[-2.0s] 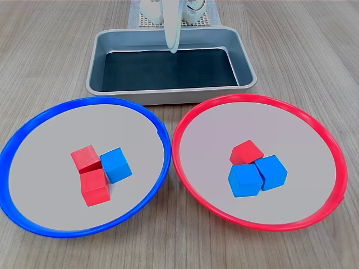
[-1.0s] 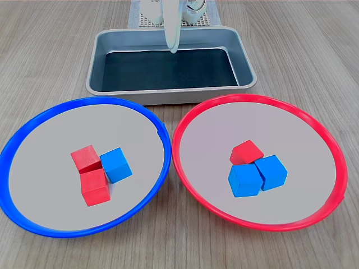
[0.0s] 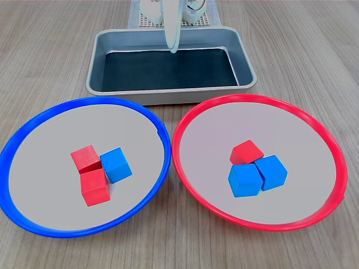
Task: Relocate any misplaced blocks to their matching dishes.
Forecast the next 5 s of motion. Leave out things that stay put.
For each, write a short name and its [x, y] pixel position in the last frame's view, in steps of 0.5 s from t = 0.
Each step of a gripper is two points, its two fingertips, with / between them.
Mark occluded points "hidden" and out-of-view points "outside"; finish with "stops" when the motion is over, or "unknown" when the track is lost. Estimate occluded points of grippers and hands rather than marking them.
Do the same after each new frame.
blue cube: [271, 173] [271, 173] [271, 173] [271, 173] [271, 173] [271, 173] [268, 174] [266, 176] [265, 178] [270, 176] [276, 166]
red cube: [246, 155] [246, 155] [246, 155] [246, 155] [246, 155] [246, 155] [246, 155] [241, 156] [233, 158] stops
white robot gripper: [174, 52]/[171, 47] [174, 52]/[171, 47] [174, 44]/[172, 39] [192, 55]/[194, 52] [229, 98]/[239, 106] [261, 123]/[281, 150] [268, 142]/[293, 176] [261, 153]/[289, 186] [255, 158]/[276, 192] [260, 163]/[275, 192] [265, 154]/[280, 182]

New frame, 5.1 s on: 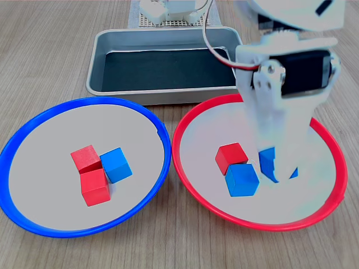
blue cube: [278, 163] [198, 133] [133, 115] [127, 147] [114, 164] [114, 164] [114, 164] [114, 164] [114, 164] [115, 168] [114, 180]
blue cube: [116, 165] [116, 165] [116, 165] [116, 170] [112, 187] [102, 188] [102, 188] [102, 188] [102, 188] [102, 191] [96, 199]
red cube: [86, 160] [86, 160] [86, 160] [86, 160] [86, 160] [86, 160] [86, 160] [86, 160] [87, 165] [87, 168] [86, 167]
red cube: [95, 187] [95, 187] [95, 187] [93, 187] [84, 187] [76, 186] [76, 186] [76, 186] [75, 189] stops
white robot gripper: [266, 152]/[282, 180] [193, 124]/[196, 148] [134, 109]/[127, 129] [131, 138]/[126, 162] [129, 144]/[132, 176] [141, 117]/[151, 143] [120, 101]/[122, 127] [97, 123]/[93, 136] [96, 141]/[95, 147] [110, 147]/[112, 153] [114, 150]/[115, 163]

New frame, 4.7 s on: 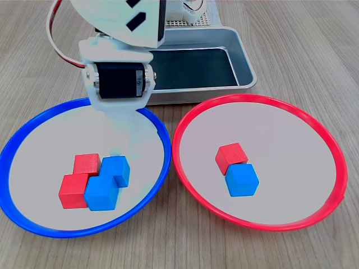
blue cube: [115, 171] [113, 186] [111, 194] [109, 193] [105, 189] [109, 188] [109, 188] [109, 188] [111, 187] [115, 186] [117, 184]
blue cube: [102, 193] [92, 202] [84, 209] [80, 212] [81, 211] [82, 212] [82, 212] [82, 212] [83, 211] stops
red cube: [87, 168] [85, 167] [84, 167] [84, 166] [76, 164] [76, 169] [77, 170] [77, 170] stops
white robot gripper: [117, 149]/[118, 155] [112, 150]/[113, 168] [110, 151]/[110, 175] [109, 151]/[109, 174] [95, 149]/[93, 174] [93, 150]/[90, 180] [87, 150]/[84, 182] [81, 149]/[74, 181] [86, 150]/[80, 181] [93, 152]/[89, 182] [99, 153]/[96, 182]

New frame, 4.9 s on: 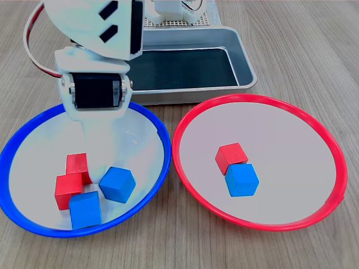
red cube: [80, 169] [79, 169] [79, 168] [79, 167] [77, 161] [142, 125] [219, 125] [276, 141] [263, 172] stops
red cube: [70, 192] [70, 192] [67, 192] [60, 191] [59, 191] [64, 187] stops
white robot gripper: [99, 153]/[96, 182] [99, 154]/[96, 182] [93, 155]/[90, 183] [81, 155]/[77, 182] [79, 154]/[73, 176] [137, 121]/[149, 141] [206, 126]/[233, 139] [256, 137]/[297, 144] [236, 139]/[295, 145] [218, 155]/[277, 156] [209, 164]/[273, 173]

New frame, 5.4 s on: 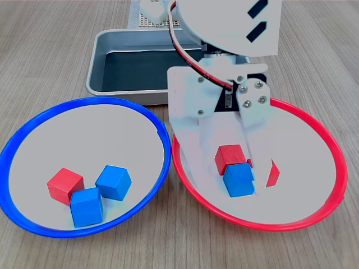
blue cube: [241, 180] [241, 180] [241, 180] [236, 180] [232, 160] [208, 124] [120, 94] [108, 117] [118, 153] [119, 161] [119, 161]
red cube: [263, 172] [263, 172] [260, 165] stops
white robot gripper: [206, 192]/[260, 193] [212, 192]/[269, 191] [217, 189]/[268, 189] [218, 189]/[255, 191] [214, 170]/[249, 174] [190, 136]/[226, 142] [104, 105]/[136, 112] [93, 122]/[124, 132] [103, 139]/[139, 157] [89, 128]/[127, 142] [72, 117]/[109, 127]

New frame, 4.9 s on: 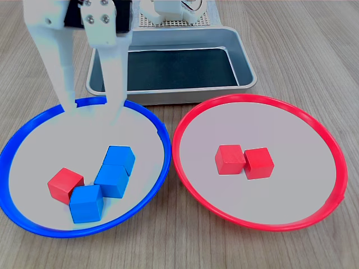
blue cube: [112, 181] [112, 181] [112, 181] [110, 189] [109, 193] [111, 194] [111, 194] [113, 192] [115, 190] stops
white robot gripper: [72, 114]/[112, 123] [69, 131]/[100, 140] [73, 145]/[104, 158] [57, 165]/[93, 175] [51, 175]/[90, 183] [48, 174]/[91, 183] [40, 171]/[80, 182] [43, 172]/[84, 183] [47, 173]/[89, 184] [48, 177]/[89, 186] [47, 180]/[84, 188]

